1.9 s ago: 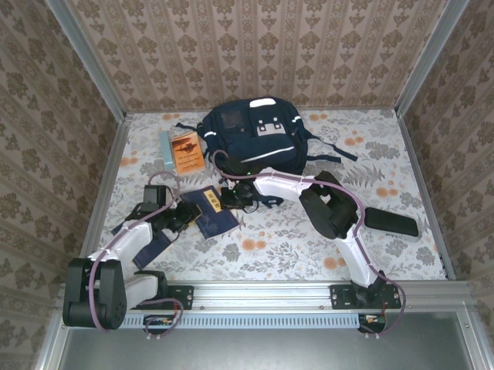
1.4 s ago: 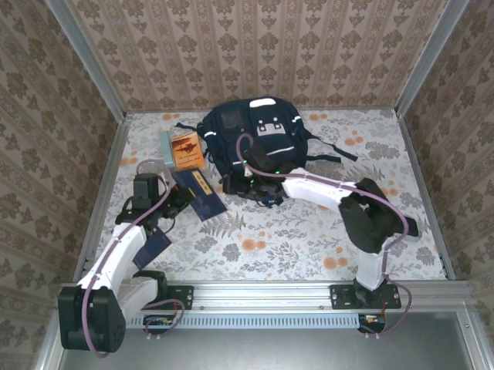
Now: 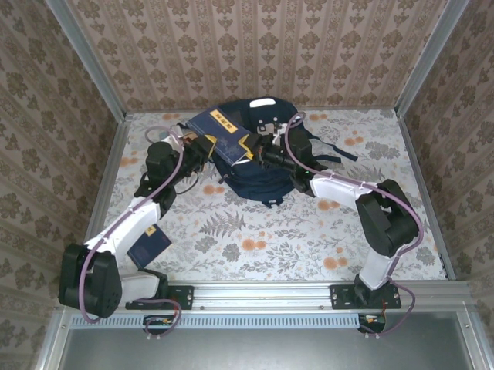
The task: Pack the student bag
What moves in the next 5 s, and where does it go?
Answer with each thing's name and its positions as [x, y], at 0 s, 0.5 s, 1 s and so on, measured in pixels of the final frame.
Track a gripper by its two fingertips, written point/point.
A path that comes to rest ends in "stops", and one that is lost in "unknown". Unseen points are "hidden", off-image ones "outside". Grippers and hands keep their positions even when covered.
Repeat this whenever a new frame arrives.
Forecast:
navy book with yellow label: [221, 136] [260, 145] [320, 153] [326, 161] [322, 168] [327, 170] [332, 170] [312, 165] [292, 160] hidden hidden
navy backpack: [256, 150] [256, 150] [256, 150] [256, 150] [256, 150] [257, 150] [261, 150] [266, 155] [270, 160] stops
left gripper: [216, 138]/[213, 147] [234, 148]/[232, 156] [277, 166]/[272, 177] [282, 169]/[273, 181] [276, 168]/[268, 177] [272, 167]/[267, 172] [273, 159]/[269, 162] [274, 154]/[270, 157] stops
right gripper: [239, 141]/[245, 153] [274, 144]/[277, 149] [327, 156]/[330, 160] [334, 163]/[336, 168] [331, 169]/[333, 173] [336, 171]/[338, 176] [340, 172]/[342, 177] [319, 168]/[321, 172] [296, 163]/[299, 167] [286, 159]/[290, 164] [283, 158]/[287, 166]

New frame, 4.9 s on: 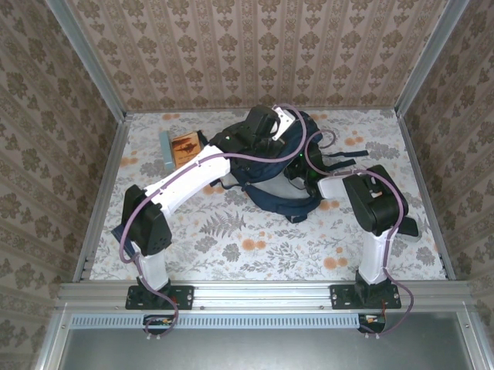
navy book with yellow label: [141, 238] [141, 238] [141, 238] [141, 238] [141, 238] [160, 230] [185, 219] [186, 217] [186, 217] [189, 215] [191, 210]
navy backpack: [271, 163] [269, 163] [263, 161] stops
left gripper: [274, 155]/[270, 158] [269, 151]/[266, 154] [268, 156]/[264, 160] [226, 166]/[221, 180] [198, 196]/[189, 207] [200, 201]/[189, 211] [214, 192]/[201, 205] [194, 201]/[176, 223] [186, 208]/[167, 232] [188, 210]/[171, 232] [191, 206]/[177, 226]
right gripper: [280, 159]/[284, 165] [295, 156]/[299, 173] [327, 165]/[331, 178] [313, 155]/[317, 167] [276, 156]/[280, 168] [259, 157]/[263, 170] [249, 163]/[253, 175] [211, 183]/[215, 196] [197, 195]/[202, 208] [199, 198]/[204, 211] [202, 195]/[206, 208]

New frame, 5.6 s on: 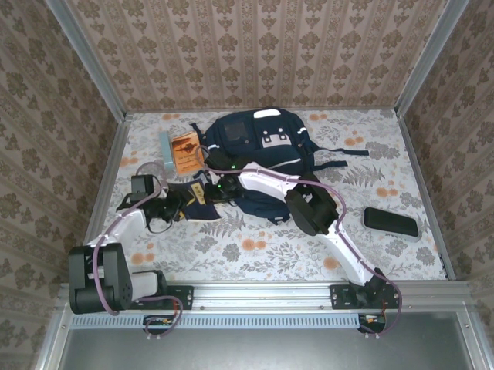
navy book with yellow label: [193, 201] [191, 198] [185, 184] [196, 141] [207, 124] [219, 128] [243, 135] [302, 134] [338, 146] [343, 151] [343, 152]
left gripper: [194, 199]/[183, 217] [193, 200]/[185, 210] [188, 188]/[184, 194] [201, 147]/[198, 153] [212, 131]/[210, 136] [216, 132]/[212, 140] [222, 140]/[218, 153] [252, 158]/[250, 170] [288, 175]/[280, 188] [291, 184]/[281, 193] [281, 183]/[275, 188]
right gripper: [205, 190]/[210, 204] [206, 189]/[211, 203] [223, 164]/[230, 177] [230, 147]/[242, 161] [225, 134]/[232, 150] [233, 134]/[237, 146] [255, 140]/[259, 146] [306, 142]/[309, 147] [338, 155]/[340, 161] [342, 160]/[345, 165] [342, 161]/[345, 167]

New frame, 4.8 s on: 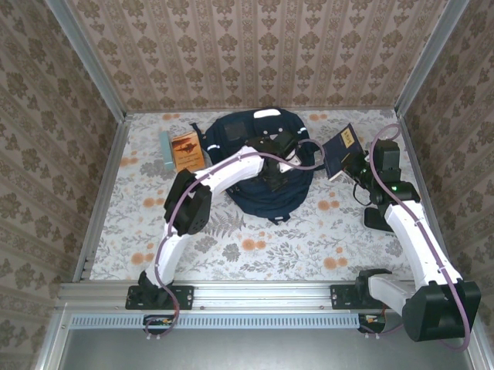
navy book with yellow label: [343, 152] [345, 155] [336, 159] [306, 159] hidden hidden hidden hidden hidden hidden hidden
navy backpack: [261, 161] [261, 157] [264, 157] [268, 159] [271, 162] [271, 164] stops
left gripper: [284, 183]/[276, 190] [278, 175]/[274, 178] [279, 160]/[275, 163] [280, 158]/[276, 161] [280, 158]/[277, 161] [280, 158]/[276, 162] [278, 157]/[274, 160] [265, 153]/[261, 158] [245, 147]/[243, 156] [226, 141]/[224, 153] [220, 143]/[218, 155]
right gripper: [342, 160]/[344, 166] [345, 165]/[347, 170] [338, 169]/[340, 174] [312, 167]/[315, 172] [293, 165]/[296, 170] [283, 162]/[286, 168] [288, 160]/[291, 171] [297, 160]/[300, 174] [304, 160]/[308, 173] [311, 160]/[316, 173] [307, 161]/[312, 173]

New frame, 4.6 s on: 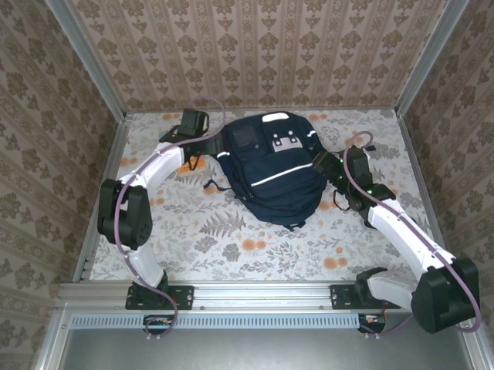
orange paperback book: [188, 153] [188, 153] [188, 153] [195, 187] [196, 210] [196, 210] [196, 210] [199, 209] [203, 205] stops
left gripper: [222, 140]/[221, 153] [219, 143]/[218, 156] [216, 146]/[215, 159] [218, 179]/[218, 190] [205, 194]/[207, 205] [191, 197]/[186, 211] [192, 206]/[177, 224] [197, 206]/[181, 226] [200, 202]/[187, 222] [199, 203]/[187, 222] [201, 201]/[191, 218]
right gripper: [313, 160]/[317, 173] [305, 161]/[310, 173] [298, 163]/[303, 174] [284, 157]/[289, 169] [242, 164]/[245, 177] [216, 183]/[219, 196] [203, 195]/[206, 209] [206, 192]/[208, 206] [211, 185]/[211, 198] stops

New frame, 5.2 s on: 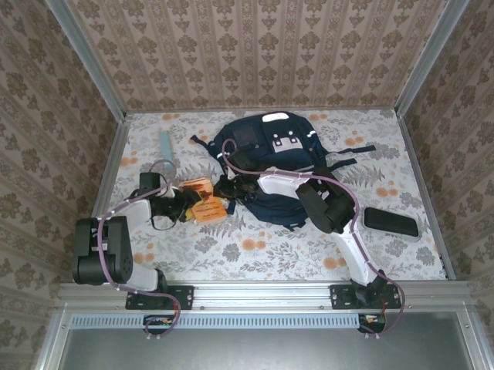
orange paperback book: [203, 200] [193, 178] [192, 149] [199, 124] [217, 127] [259, 135] [300, 143] [332, 159] [352, 176] [350, 178] [350, 182]
left gripper: [202, 200]/[193, 215] [193, 182]/[188, 191] [193, 156]/[190, 161] [202, 132]/[199, 138] [213, 135]/[211, 141] [239, 146]/[237, 154] [264, 157]/[263, 167] [287, 175]/[281, 187] [303, 194]/[291, 205] [290, 193]/[285, 197] [286, 168]/[283, 171]
right gripper: [215, 184]/[215, 197] [222, 172]/[232, 185] [225, 157]/[237, 172] [221, 142]/[226, 159] [232, 141]/[235, 156] [269, 147]/[272, 158] [305, 154]/[308, 160] [333, 168]/[336, 172] [350, 183]/[354, 187] [350, 185]/[353, 190] [350, 190]/[354, 195]

